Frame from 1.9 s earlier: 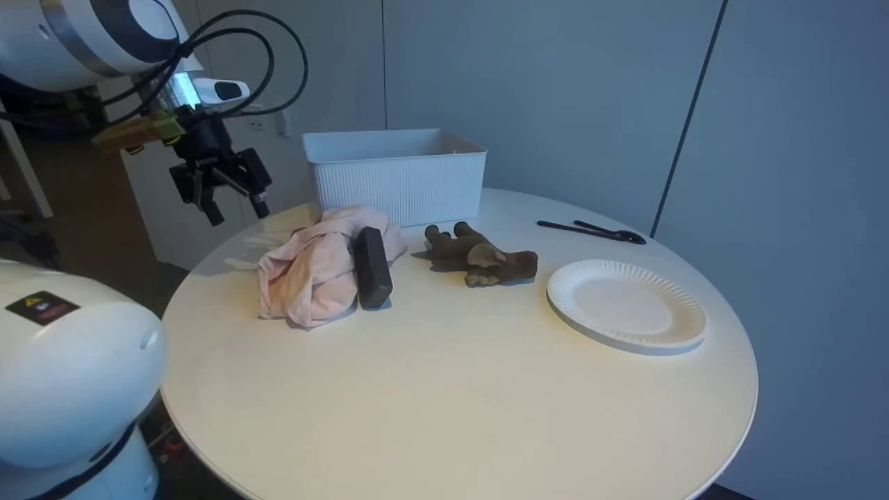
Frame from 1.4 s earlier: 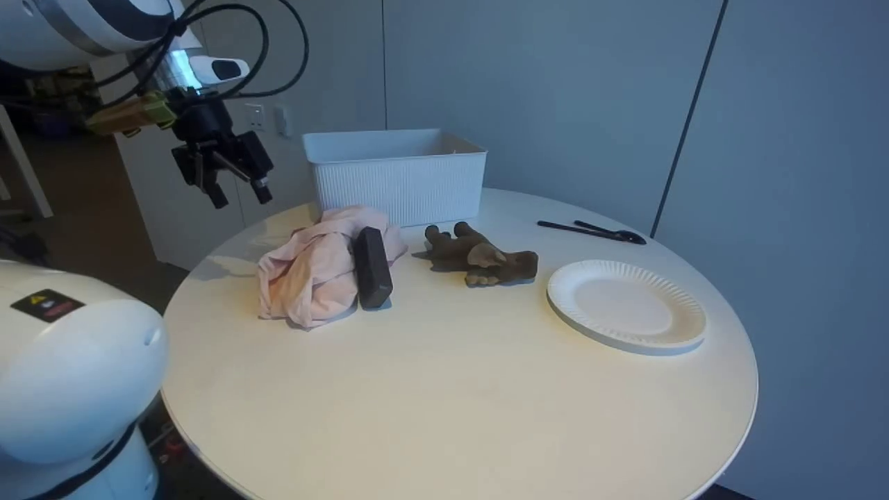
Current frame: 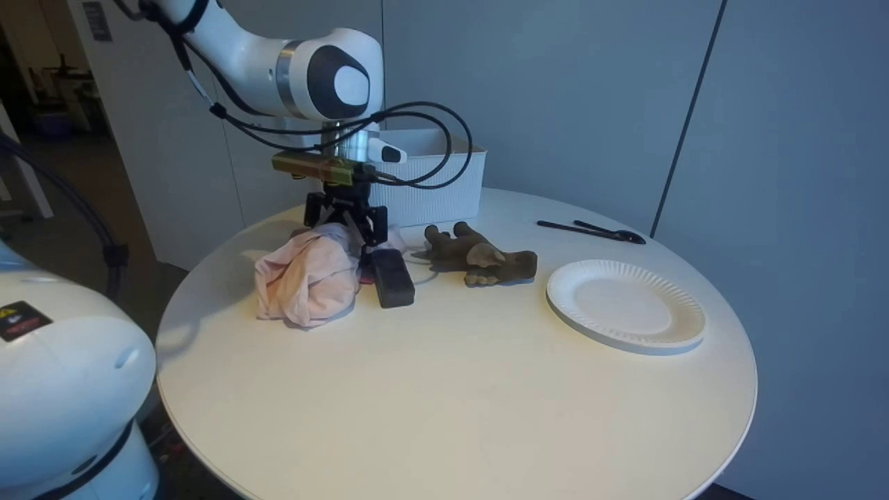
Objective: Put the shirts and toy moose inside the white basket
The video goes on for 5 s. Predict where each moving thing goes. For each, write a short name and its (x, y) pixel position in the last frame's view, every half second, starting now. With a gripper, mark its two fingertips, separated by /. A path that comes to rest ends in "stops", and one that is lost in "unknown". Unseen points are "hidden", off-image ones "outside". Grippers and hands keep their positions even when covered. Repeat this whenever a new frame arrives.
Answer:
light pink shirt: (318, 272) (318, 271) (304, 247) (265, 198) (266, 103) (294, 44) (360, 76) (378, 135) (383, 168) (385, 176) (385, 176)
purple shirt: (350, 267) (349, 264) (350, 237) (325, 201) (299, 133) (307, 87) (370, 107) hidden hidden hidden hidden
gripper: (365, 265)/(324, 254) (351, 267)/(329, 260) (323, 228)/(314, 227) (284, 179)/(275, 181) (251, 65)/(243, 71) outside (371, 51)/(365, 57) (383, 96)/(369, 108) (381, 88)/(361, 105) (392, 67)/(368, 88) (469, 41)/(441, 60)

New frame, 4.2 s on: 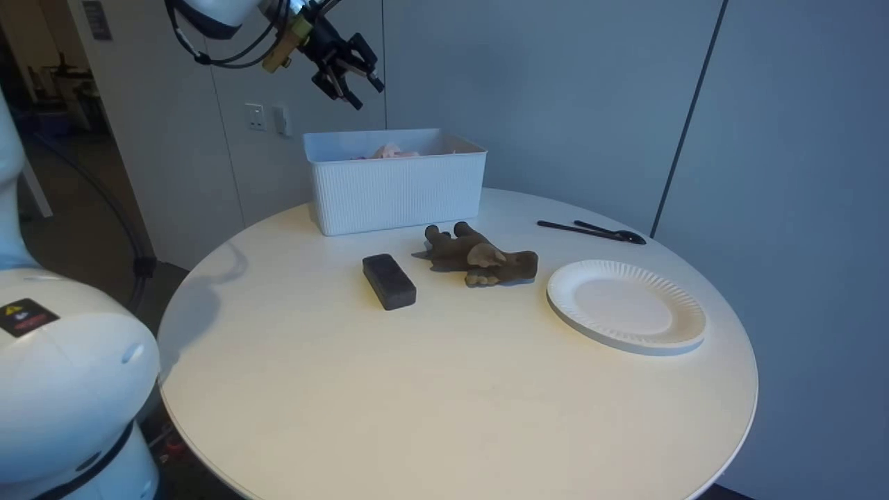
gripper: (382, 88)/(361, 105) (414, 46)/(390, 67) (495, 72)/(466, 87) (515, 166)/(487, 173) (518, 184)/(491, 190) (510, 205)/(480, 209) (498, 285)/(464, 275) (483, 289)/(468, 282) (480, 286)/(477, 284) (496, 281)/(493, 280) (504, 268)/(500, 267)

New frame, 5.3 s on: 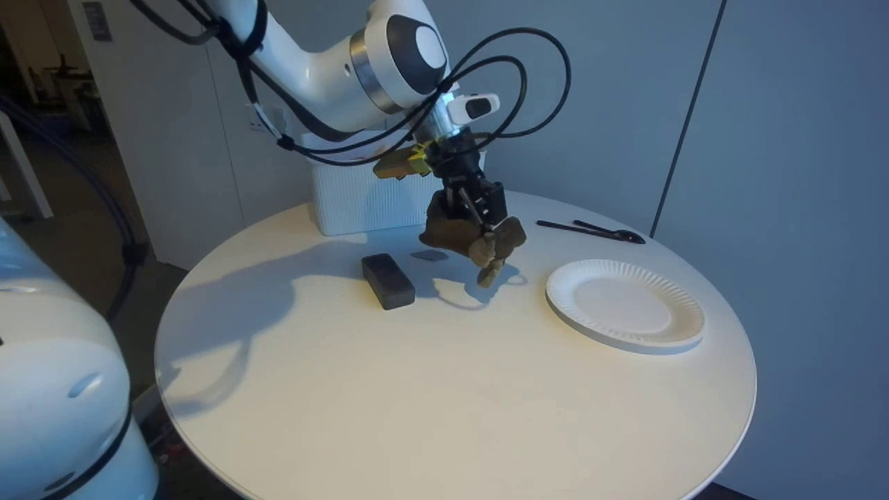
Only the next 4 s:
brown toy moose: (471, 237) (429, 181) (388, 124) (382, 102) (399, 135) (422, 147) stops
gripper: (489, 239)/(486, 239) (449, 179)/(446, 180) (410, 114)/(407, 116) (401, 89)/(399, 91) (412, 120)/(410, 123) (425, 104)/(414, 124) (444, 97)/(429, 121) (491, 150)/(471, 161) (487, 153)/(467, 164)

